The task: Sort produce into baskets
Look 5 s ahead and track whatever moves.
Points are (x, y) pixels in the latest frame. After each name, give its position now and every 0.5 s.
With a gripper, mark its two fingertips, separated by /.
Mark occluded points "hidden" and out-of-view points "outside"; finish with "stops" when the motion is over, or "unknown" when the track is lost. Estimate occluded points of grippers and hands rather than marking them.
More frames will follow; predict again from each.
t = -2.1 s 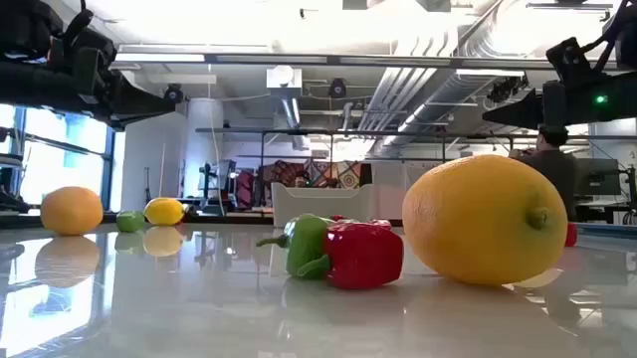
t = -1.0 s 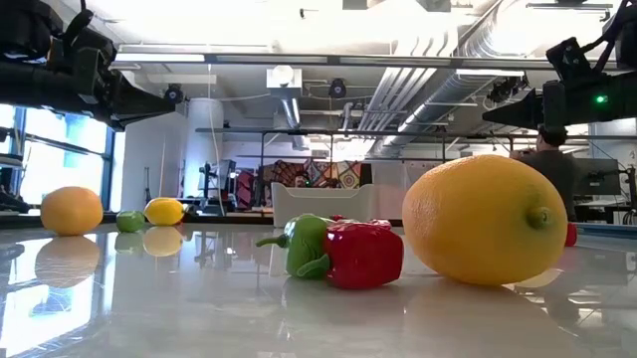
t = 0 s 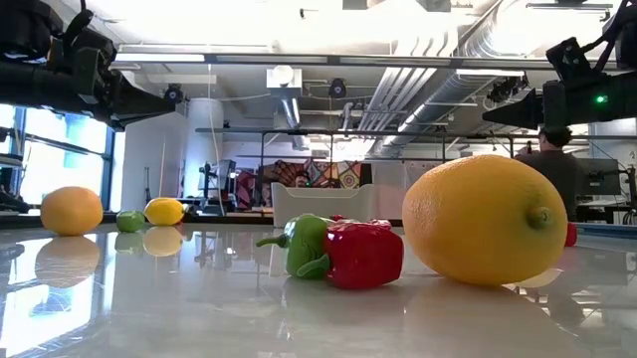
robot's left gripper: (175, 108)/(175, 108) (175, 108)/(175, 108) (175, 108)/(175, 108) (176, 105)/(176, 105) (172, 67)/(172, 67) (181, 83)/(181, 83) (202, 101)/(201, 98) (198, 96)/(194, 89) (172, 134)/(169, 131) (156, 182)/(153, 183) (163, 194)/(158, 201)

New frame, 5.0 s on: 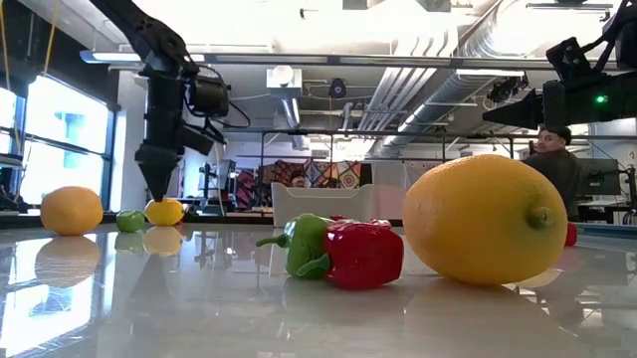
yellow lemon: (164, 212) (167, 212) (177, 212) (174, 210) (173, 140) (130, 100) hidden hidden hidden hidden hidden
robot's left gripper: (163, 194)/(158, 201) (166, 201)/(160, 208) (175, 206)/(173, 210) (171, 208)/(167, 211) (171, 146)/(162, 140) (54, 86)/(15, 50) outside outside stops

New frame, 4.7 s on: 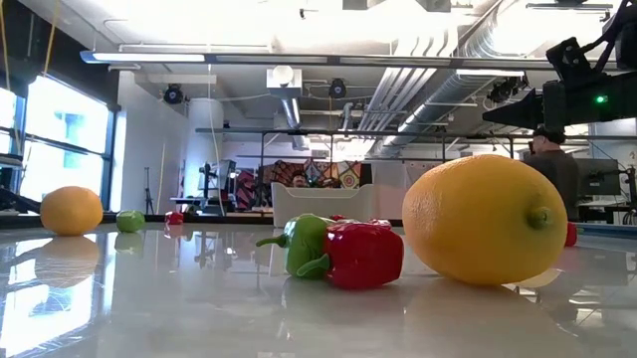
robot's left gripper: outside outside outside outside (255, 52)/(253, 48) (296, 75)/(296, 74) (309, 86)/(309, 86) (306, 89)/(306, 89) (306, 90)/(306, 89) (305, 92)/(305, 91) (301, 99)/(301, 98)
robot's right gripper: (483, 119)/(483, 119) (483, 119)/(483, 119) (483, 119)/(483, 119) (483, 119)/(483, 119) (483, 119)/(483, 119) (483, 119)/(483, 119) (483, 119)/(483, 119) (483, 116)/(483, 116) (483, 104)/(483, 104) (481, 107)/(482, 107) (476, 125)/(479, 127)

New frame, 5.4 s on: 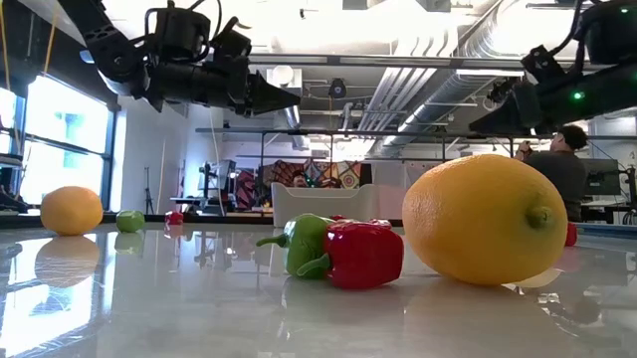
robot's left gripper: (299, 102)/(300, 101) (299, 108)/(299, 108) (298, 110)/(299, 109) (298, 112)/(298, 112) (297, 114)/(298, 114) (297, 118)/(297, 117) (296, 120)/(296, 120) stops
robot's right gripper: (469, 130)/(476, 131) (472, 165)/(483, 164) (480, 199)/(502, 199) (475, 219)/(496, 214) (477, 229)/(491, 225) (478, 217)/(482, 215) (473, 206)/(482, 205) (451, 195)/(465, 196) (441, 178)/(458, 176) (436, 178)/(451, 174) (457, 193)/(468, 191)

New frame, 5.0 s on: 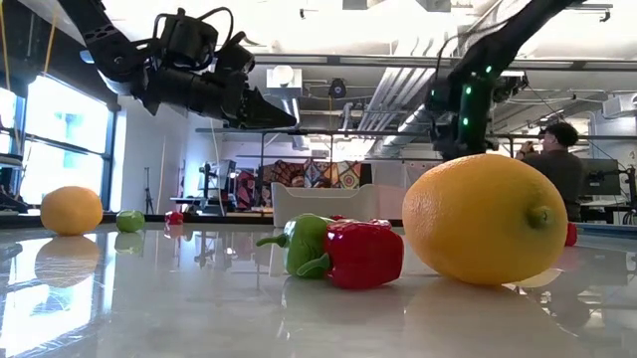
robot's right gripper: (457, 193)/(468, 191) (468, 209)/(475, 208) (466, 209)/(473, 209) (468, 217)/(475, 217) (471, 220)/(476, 221) (473, 222)/(478, 222) (477, 222)/(477, 222) (490, 220)/(492, 220) (481, 222)/(486, 221) (468, 216)/(474, 216) (467, 218)/(472, 219)

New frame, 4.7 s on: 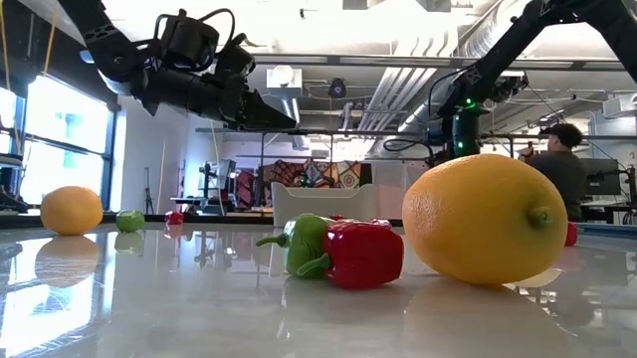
small green pepper: hidden hidden hidden hidden hidden hidden hidden (347, 155) (322, 181) hidden hidden
robot's left gripper: (295, 125)/(295, 125) (295, 125)/(295, 125) (295, 125)/(295, 125) (295, 125)/(295, 125) (295, 125)/(295, 125) (295, 125)/(295, 125) (294, 109)/(294, 108) (281, 101)/(282, 101) stops
robot's right gripper: (462, 211)/(467, 212) (469, 219)/(473, 219) (470, 219)/(473, 219) (469, 219)/(472, 219) (465, 220)/(468, 220) (471, 215)/(471, 215) (430, 168)/(430, 168) (346, 157)/(346, 157) (334, 188)/(334, 188) (338, 208)/(338, 208) (341, 204)/(345, 203)

